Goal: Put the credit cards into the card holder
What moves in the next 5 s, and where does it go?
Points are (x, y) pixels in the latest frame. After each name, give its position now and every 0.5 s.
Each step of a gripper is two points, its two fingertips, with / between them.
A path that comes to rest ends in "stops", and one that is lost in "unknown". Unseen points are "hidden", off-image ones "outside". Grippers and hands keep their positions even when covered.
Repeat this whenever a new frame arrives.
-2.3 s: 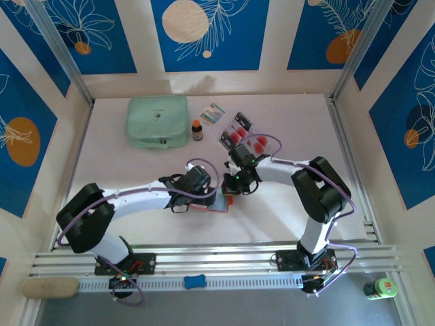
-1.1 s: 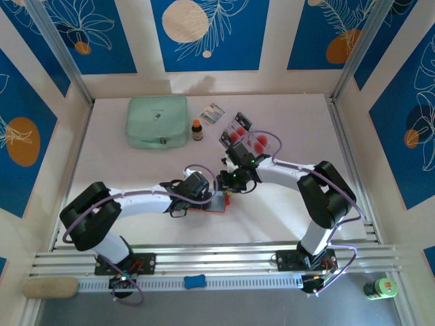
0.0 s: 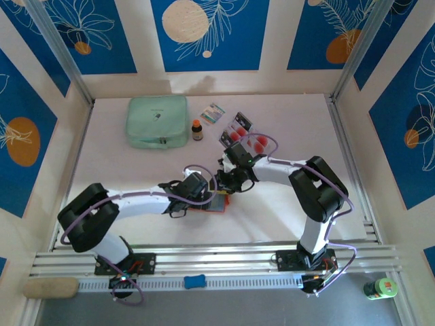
black credit card: (228, 141) (228, 141) (228, 141) (228, 141) hidden hidden (228, 141) (228, 141) (228, 141) (226, 138) (222, 130)
robot's left gripper: (184, 195)/(206, 198) (176, 185)/(200, 187) (166, 187)/(190, 189) (167, 190)/(191, 192) (168, 194)/(191, 197) (165, 196)/(189, 198) (165, 197)/(188, 199) (165, 196)/(188, 198) (165, 196)/(188, 198) (164, 196)/(188, 197) (165, 192)/(189, 194)
robot's right gripper: (211, 190)/(217, 191) (202, 185)/(210, 187) (192, 185)/(200, 187) (191, 184)/(199, 187) (194, 178)/(202, 181) (214, 149)/(222, 150) (225, 139)/(232, 137) (228, 138)/(234, 136) (229, 140)/(231, 139) (229, 139)/(229, 139) (224, 127)/(224, 127)

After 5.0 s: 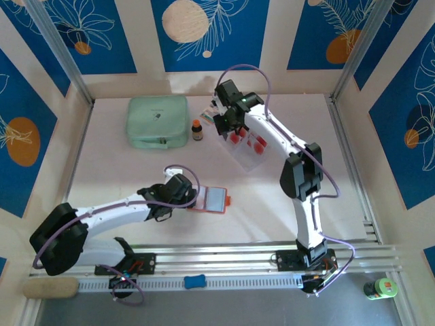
black credit card: (222, 130) (232, 160) (242, 167) (246, 172) (240, 175) (228, 184) (218, 192) (215, 192) (213, 192) stops
robot's left gripper: (165, 192)/(189, 194) (173, 191)/(196, 193) (179, 193)/(202, 195) (187, 196)/(210, 198) (188, 199)/(212, 201) (178, 188)/(202, 190) (174, 192)/(198, 195) (171, 196)/(195, 199) stops
robot's right gripper: (224, 127)/(224, 127) (237, 158)/(237, 158) (254, 173)/(254, 173) (252, 172)/(252, 172) (247, 171)/(247, 171) (229, 186)/(229, 186) (223, 190)/(223, 190) (220, 189)/(220, 189) (218, 189)/(218, 189) stops

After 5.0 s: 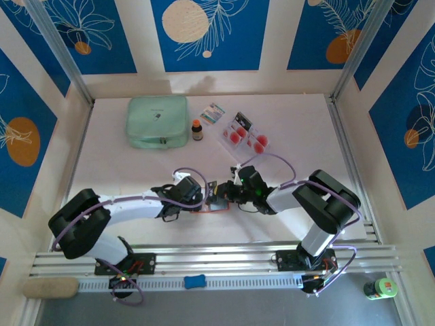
robot's left gripper: (172, 197)/(195, 199) (172, 197)/(195, 199) (172, 197)/(195, 199) (172, 197)/(195, 199) (172, 197)/(195, 199) (172, 197)/(195, 199) (171, 197)/(195, 199) (172, 197)/(195, 199) (172, 197)/(195, 199) (165, 190)/(189, 190) (165, 198)/(189, 199)
robot's right gripper: (216, 191)/(216, 191) (216, 193)/(216, 193) (216, 194)/(216, 194) (216, 195)/(216, 195) (217, 196)/(217, 196) (216, 197)/(216, 197) (216, 197)/(216, 197) (216, 198)/(216, 198) (210, 196)/(215, 198) (218, 193)/(224, 195) (219, 194)/(220, 195)

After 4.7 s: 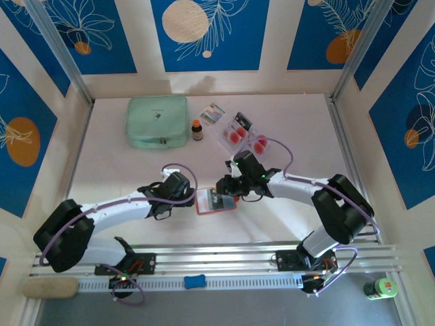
orange card holder: (216, 200) (215, 200) (214, 200) (214, 200) (213, 201) (212, 202) (212, 202) (212, 202) (211, 202) (209, 203) (208, 204)
black credit card: (216, 199) (213, 199) (210, 199) (209, 200) (204, 201) (202, 202) (202, 202) (202, 202) (201, 202) stops
robot's right gripper: (217, 190)/(221, 191) (218, 197)/(218, 197) (210, 198)/(210, 198) (217, 191)/(217, 191) (212, 197)/(212, 197) (212, 198)/(212, 198) (211, 199)/(211, 199) (211, 203)/(211, 203) (213, 205)/(213, 205) (209, 205)/(209, 205) (208, 206)/(208, 206)

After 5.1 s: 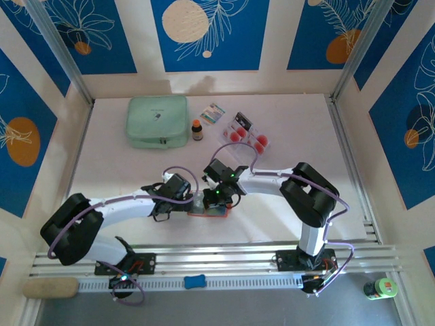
robot's left gripper: (163, 200)/(186, 201) (163, 200)/(186, 200) (164, 189)/(188, 190) (171, 184)/(195, 185) (182, 193)/(206, 196) (184, 195)/(207, 198) stops
robot's right gripper: (207, 207)/(207, 207) (211, 197)/(211, 197) (227, 187)/(230, 187) (232, 187)/(234, 187) (223, 193)/(224, 193) (224, 197)/(224, 197) (220, 196)/(220, 196) (220, 195)/(220, 195) (218, 187)/(223, 188) (216, 193)/(221, 194) (213, 194)/(218, 195)

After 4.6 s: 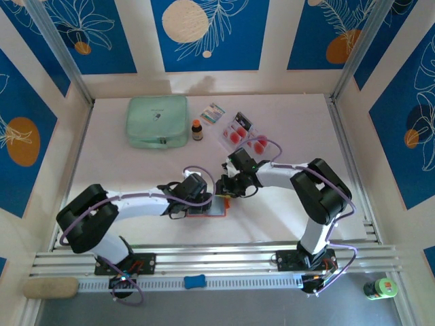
robot's left gripper: (187, 197)/(206, 200) (186, 197)/(206, 199) (175, 188)/(198, 190) (160, 189)/(185, 189) (160, 192)/(184, 193) (164, 195)/(188, 196) (167, 195)/(190, 197) (168, 199)/(191, 201) stops
robot's right gripper: (216, 194)/(221, 195) (213, 194)/(217, 195) (204, 188)/(210, 189) (188, 194)/(195, 195) (189, 191)/(196, 192) (193, 188)/(199, 190) (192, 192)/(198, 194) (193, 187)/(199, 189) (214, 187)/(222, 187) (230, 196)/(232, 196) (238, 197)/(239, 197)

